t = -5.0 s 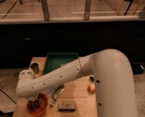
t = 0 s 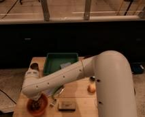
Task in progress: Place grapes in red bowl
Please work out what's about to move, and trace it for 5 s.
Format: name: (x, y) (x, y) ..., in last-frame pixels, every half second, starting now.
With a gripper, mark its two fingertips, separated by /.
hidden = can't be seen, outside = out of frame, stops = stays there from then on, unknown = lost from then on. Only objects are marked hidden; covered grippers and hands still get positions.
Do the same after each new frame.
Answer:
robot gripper: (34, 102)/(38, 101) (34, 101)/(38, 101) (34, 101)/(38, 101) (34, 101)/(38, 100) (34, 101)/(38, 100) (34, 100)/(38, 100) (34, 100)/(38, 100) (33, 100)/(38, 100) (33, 100)/(38, 99) (33, 99)/(39, 99) (33, 99)/(39, 99)

